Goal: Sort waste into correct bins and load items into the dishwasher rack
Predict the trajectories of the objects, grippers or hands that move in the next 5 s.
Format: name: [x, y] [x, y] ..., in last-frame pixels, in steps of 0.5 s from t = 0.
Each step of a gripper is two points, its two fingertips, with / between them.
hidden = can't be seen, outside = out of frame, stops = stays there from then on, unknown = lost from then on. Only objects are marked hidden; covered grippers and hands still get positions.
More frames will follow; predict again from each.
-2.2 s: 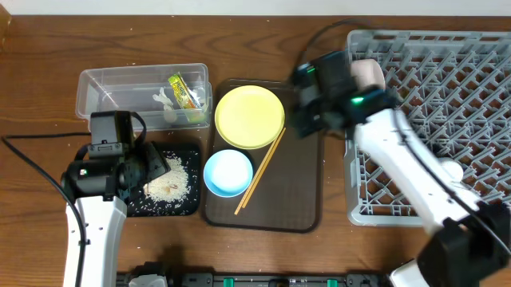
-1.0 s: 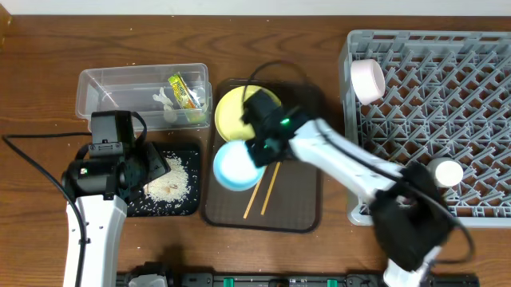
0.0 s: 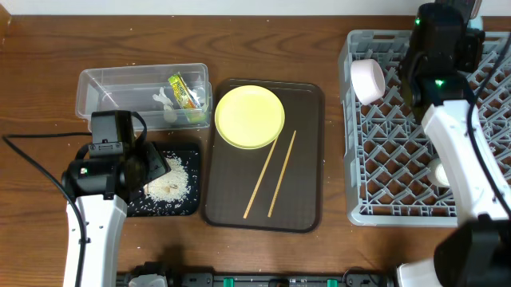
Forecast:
light blue bowl: [466, 27] [460, 45] [443, 53] [426, 58] hidden hidden [409, 74] stops
wooden chopstick: [282, 174] [282, 174] [282, 174] [282, 174] [282, 174] [282, 174] [282, 174] [282, 174] [294, 171] [326, 162] [359, 154]
robot's right gripper: [480, 31]/[480, 31] [478, 44]/[478, 44] [458, 50]/[458, 50] [432, 78]/[432, 78] [409, 82]/[428, 82] [315, 106]/[333, 103] [271, 165]/[287, 163] [274, 176]/[287, 176] [285, 179]/[285, 179] [317, 146]/[317, 146] [365, 144]/[365, 144]

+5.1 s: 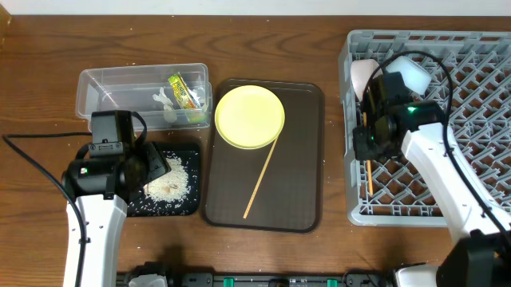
wooden chopstick: [261, 177] [261, 177] [261, 177] [261, 177] [267, 177] [295, 169] [347, 142] [368, 146] [365, 155] stops
robot's right gripper: [368, 150]/[368, 150] [361, 147]/[377, 147] [314, 115]/[333, 114] [257, 168]/[276, 164] [264, 184]/[274, 182] [297, 174]/[297, 174] [351, 132]/[351, 132] [373, 143]/[373, 143] [366, 138]/[375, 138] [309, 94]/[325, 91] [274, 113]/[292, 111]

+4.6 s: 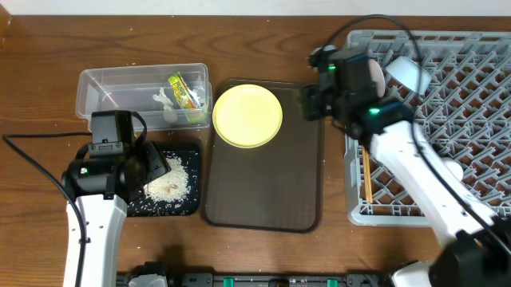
yellow plate: [248, 116] [250, 124] [252, 133] [273, 128] [336, 120] [398, 113] [430, 110] [421, 118] [420, 123] stops
robot's left gripper: [132, 172]/[158, 158] [132, 172]/[158, 158] [132, 173]/[158, 159] [132, 173]/[158, 159] [132, 173]/[158, 159] [132, 173]/[158, 159] [132, 173]/[158, 159] [133, 174]/[158, 160] [145, 152]/[175, 142] [160, 187]/[195, 180] [143, 188]/[185, 184]
robot's right gripper: [296, 93]/[313, 89] [273, 117]/[290, 115] [284, 128]/[284, 128] [311, 117]/[311, 117] [424, 92]/[424, 92] [498, 99]/[498, 99] [473, 103]/[473, 103] [417, 99]/[437, 99] [392, 89]/[427, 88] [369, 128]/[409, 132] [381, 155]/[425, 160]

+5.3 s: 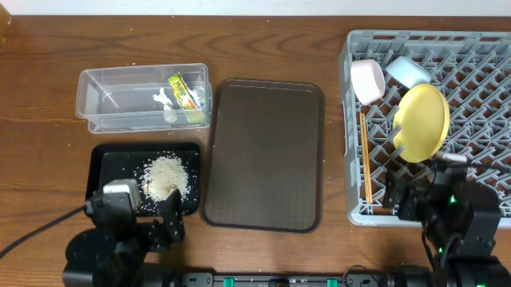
robot's left gripper: [133, 195]/[178, 194] [133, 197]/[178, 196] [133, 197]/[178, 196] [133, 197]/[178, 196] [133, 197]/[178, 196] [133, 197]/[178, 196] [133, 197]/[178, 196] [130, 203]/[175, 199] [133, 183]/[174, 178] [136, 168]/[176, 164] [136, 168]/[176, 164]
robot's right gripper: [388, 173]/[434, 179] [385, 195]/[430, 202] [388, 166]/[437, 166] [373, 160]/[419, 157] [369, 164]/[414, 161] stops

